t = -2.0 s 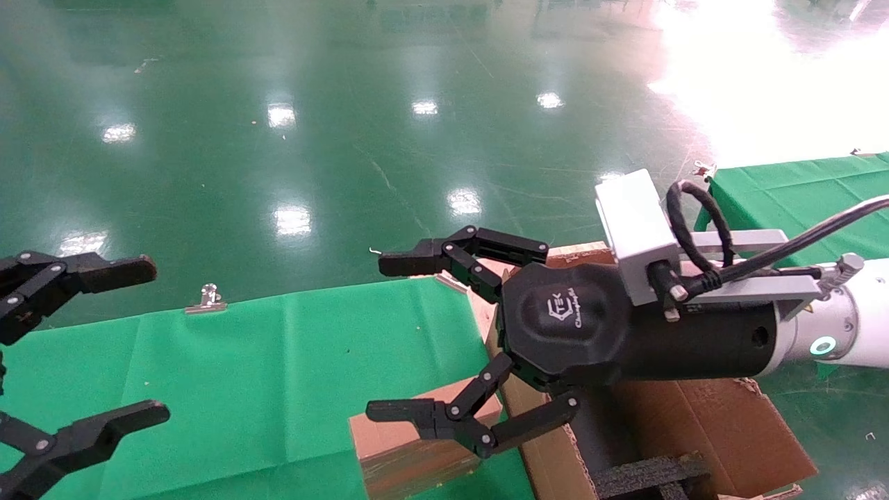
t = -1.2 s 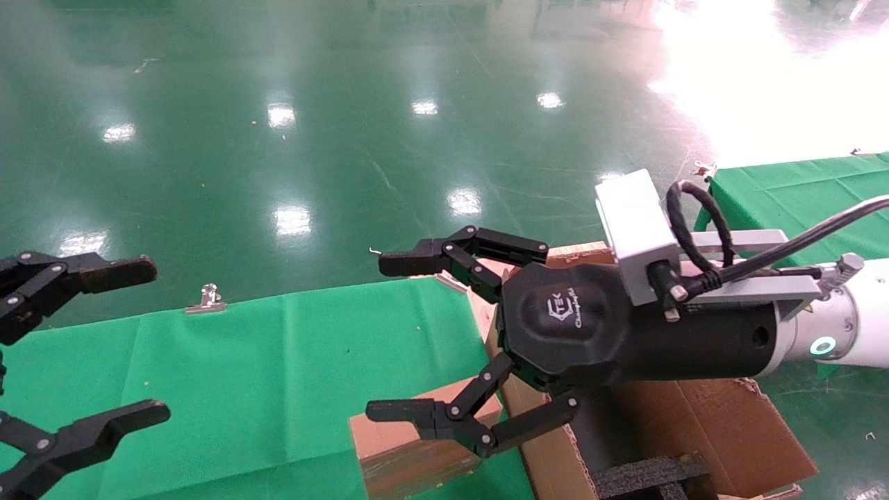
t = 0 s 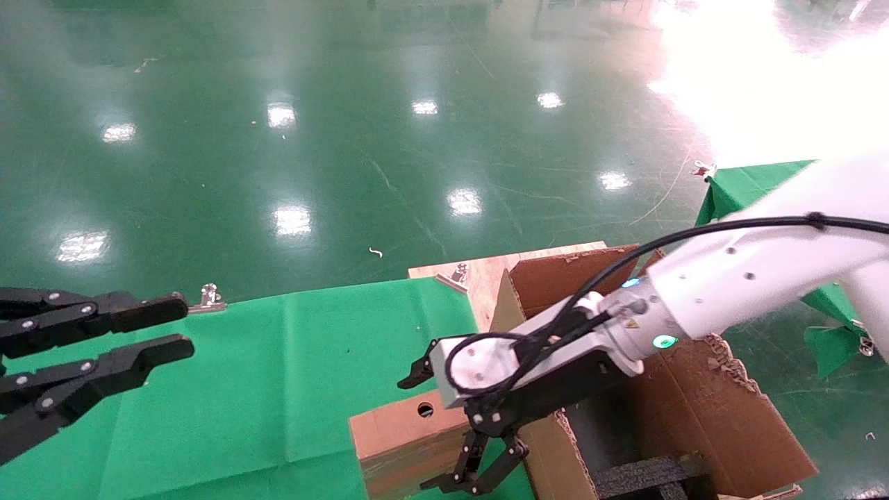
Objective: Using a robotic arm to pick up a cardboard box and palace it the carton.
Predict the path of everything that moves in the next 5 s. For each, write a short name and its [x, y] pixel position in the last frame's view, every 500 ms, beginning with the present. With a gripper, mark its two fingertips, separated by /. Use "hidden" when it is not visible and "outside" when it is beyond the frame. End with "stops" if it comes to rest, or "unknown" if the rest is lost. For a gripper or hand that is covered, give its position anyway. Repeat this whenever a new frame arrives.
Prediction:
small brown cardboard box: [422, 439] [422, 439] [422, 439] [422, 439] [423, 444] [424, 383] [426, 285] [522, 253] [627, 276] [668, 299] [675, 310]
robot's left gripper: [74, 379]/[70, 331] [77, 359]/[76, 347] [77, 357]/[76, 349] [76, 371]/[72, 336] [62, 406]/[56, 313] [43, 433]/[36, 300] [39, 439]/[32, 297] stops
robot's right gripper: [424, 476]/[405, 396] [440, 463]/[413, 395] [445, 461]/[413, 398] [441, 459]/[413, 402] [433, 451]/[415, 413] [431, 392]/[422, 370] [436, 267]/[428, 245] [522, 235]/[517, 214] [646, 259]/[644, 239] [665, 287]/[662, 268] [672, 285]/[674, 269]

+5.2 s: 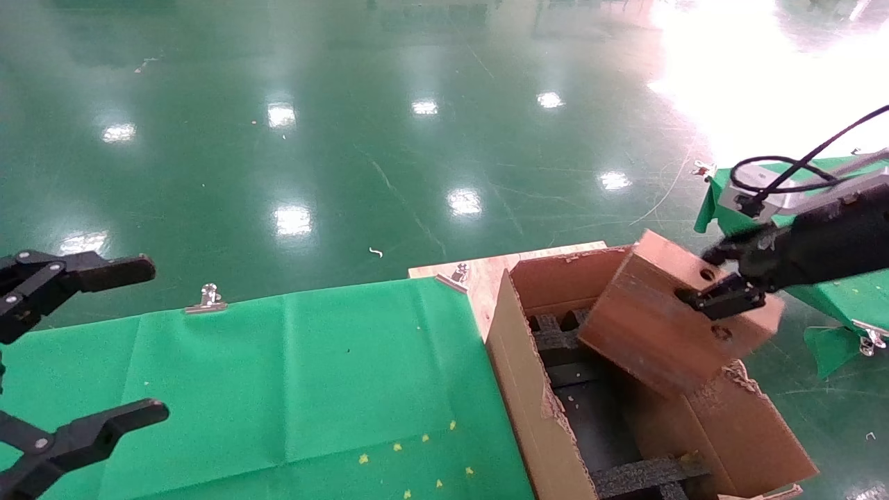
small brown cardboard box: [678, 314] [699, 369] [700, 357] [699, 358] [697, 358] [685, 371] [674, 384] [668, 393] [666, 399] [665, 403] [653, 404]
robot's right gripper: [681, 296]/[687, 283] [701, 326]/[711, 320] [706, 320]/[716, 315] [702, 316]/[714, 312] [693, 330]/[704, 326] [682, 342]/[693, 338] [674, 363]/[684, 360] [666, 379]/[676, 377] [662, 395]/[672, 392] [661, 397]/[671, 394] [656, 389]/[676, 382]

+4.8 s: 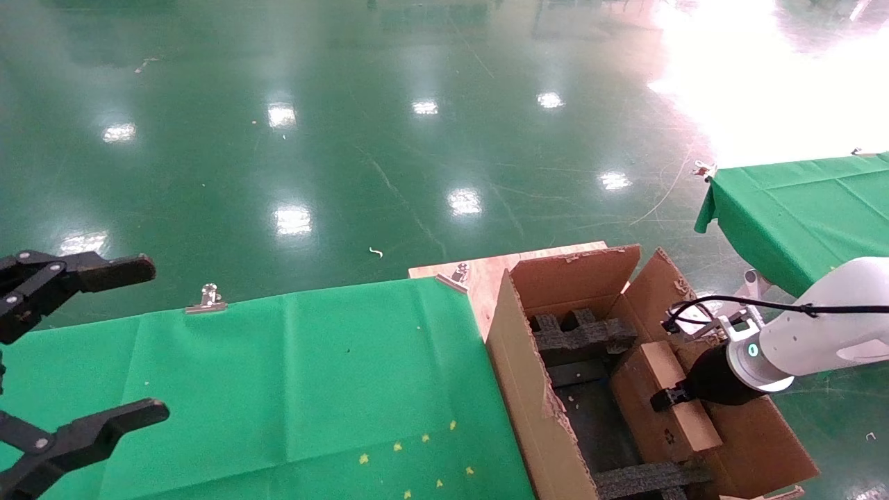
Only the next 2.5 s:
small brown cardboard box: [664, 403] [636, 406] stops
robot's right gripper: [659, 394]/[674, 390] [641, 359]/[671, 350] [555, 270]/[593, 260] [500, 241]/[538, 235] [461, 266]/[495, 249] [404, 304]/[432, 266]

